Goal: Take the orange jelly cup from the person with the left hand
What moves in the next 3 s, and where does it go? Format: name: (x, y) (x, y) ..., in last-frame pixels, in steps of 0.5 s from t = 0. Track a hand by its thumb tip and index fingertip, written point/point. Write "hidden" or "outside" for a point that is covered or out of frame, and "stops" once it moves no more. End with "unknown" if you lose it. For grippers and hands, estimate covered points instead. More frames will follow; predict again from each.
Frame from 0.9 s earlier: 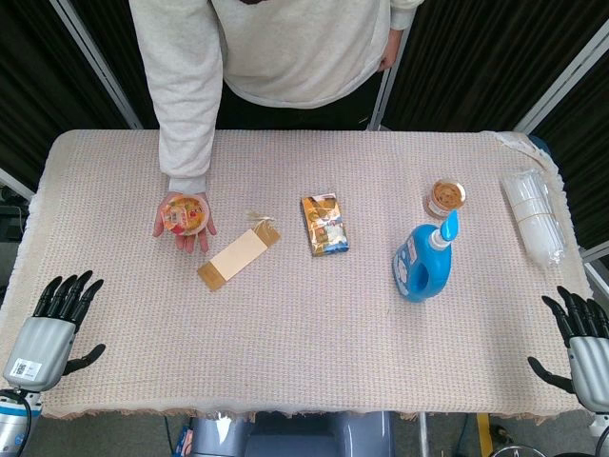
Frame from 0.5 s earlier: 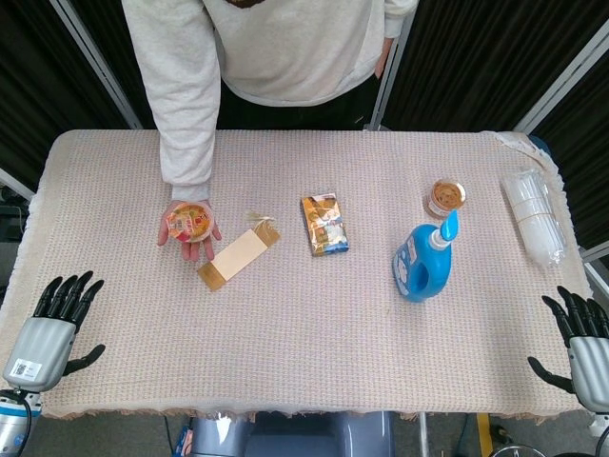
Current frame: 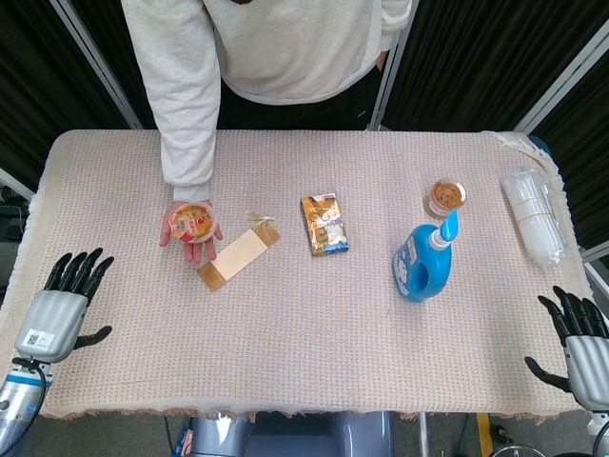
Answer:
orange jelly cup: (192, 223) (189, 224) (191, 225) (194, 226) (192, 232) (158, 287) (167, 310)
left robot hand: (111, 328)/(113, 258) (145, 268)/(148, 198) (186, 257)/(191, 197) (210, 248)/(212, 202) (210, 250)/(211, 212) (174, 305)/(178, 269) (175, 330)/(188, 285)
human hand on the left: (161, 246)/(188, 262) (158, 247)/(187, 266) (160, 247)/(189, 268) (164, 248)/(193, 270) stops

